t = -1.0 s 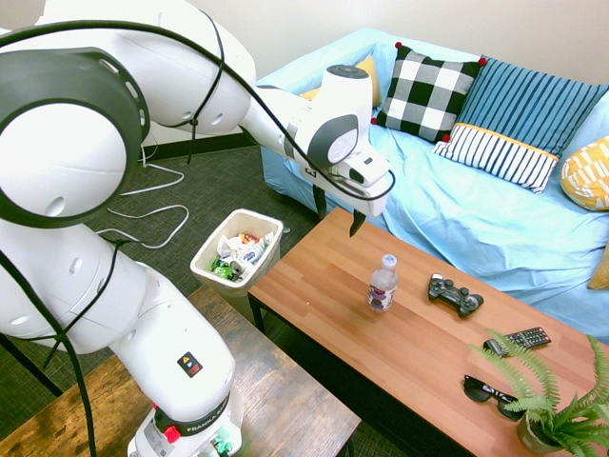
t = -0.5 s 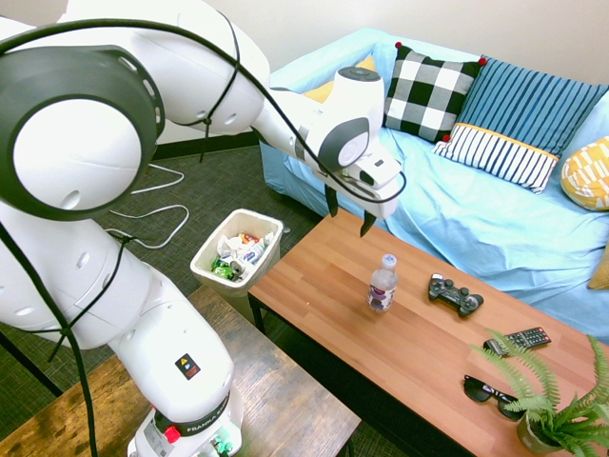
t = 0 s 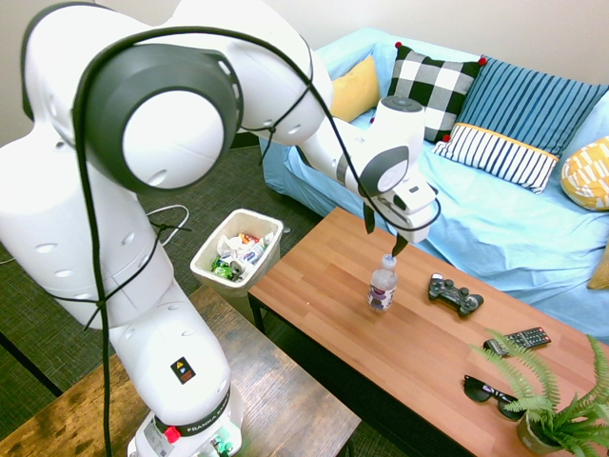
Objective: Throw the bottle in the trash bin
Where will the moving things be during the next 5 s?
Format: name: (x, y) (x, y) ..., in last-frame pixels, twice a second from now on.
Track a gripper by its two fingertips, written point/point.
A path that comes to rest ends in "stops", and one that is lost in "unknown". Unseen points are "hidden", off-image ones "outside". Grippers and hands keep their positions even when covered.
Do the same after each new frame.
clear plastic bottle with purple label: (383, 286) (383, 286) (383, 286) (383, 286) (382, 281) (374, 255) (313, 226) (256, 199) (257, 214) (257, 228) (258, 237)
gripper: (396, 255)/(374, 234) (402, 276)/(382, 255) (399, 282)/(380, 260) (397, 280)/(380, 260) (395, 275)/(384, 262) (383, 232)/(375, 225) (300, 175)/(293, 170) (248, 186)/(243, 182) (242, 204)/(237, 200) (244, 202)/(238, 198) (247, 203)/(237, 195)

